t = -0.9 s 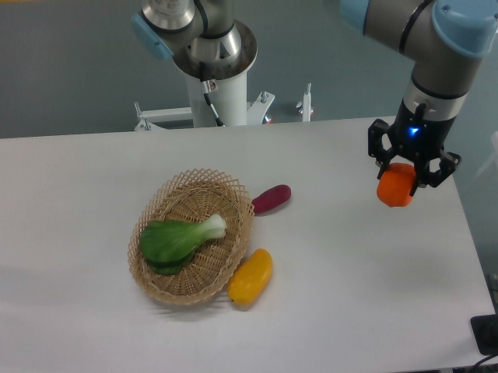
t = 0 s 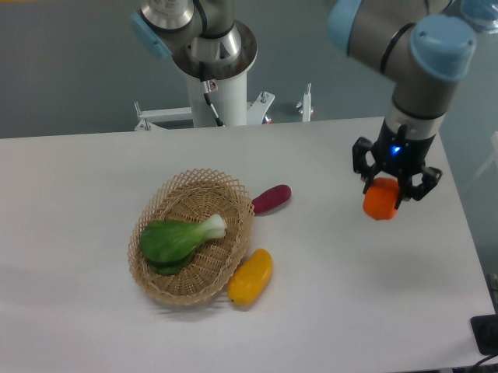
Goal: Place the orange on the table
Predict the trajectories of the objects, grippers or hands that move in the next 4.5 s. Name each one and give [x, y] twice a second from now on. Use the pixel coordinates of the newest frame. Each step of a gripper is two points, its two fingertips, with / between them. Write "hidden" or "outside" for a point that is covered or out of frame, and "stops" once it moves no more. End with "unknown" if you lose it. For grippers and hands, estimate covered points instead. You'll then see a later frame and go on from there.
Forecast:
orange: [382, 199] [358, 228] [349, 260] [329, 273] [320, 275] [315, 276] [302, 275] [289, 273] stops
gripper: [391, 202]/[371, 192] [364, 232]/[344, 226] [360, 261]/[340, 256] [339, 275]/[318, 271] [329, 277]/[310, 272] [336, 278]/[300, 269] [358, 272]/[312, 263] [408, 262]/[355, 255] [426, 235]/[373, 223] [436, 206]/[382, 193]

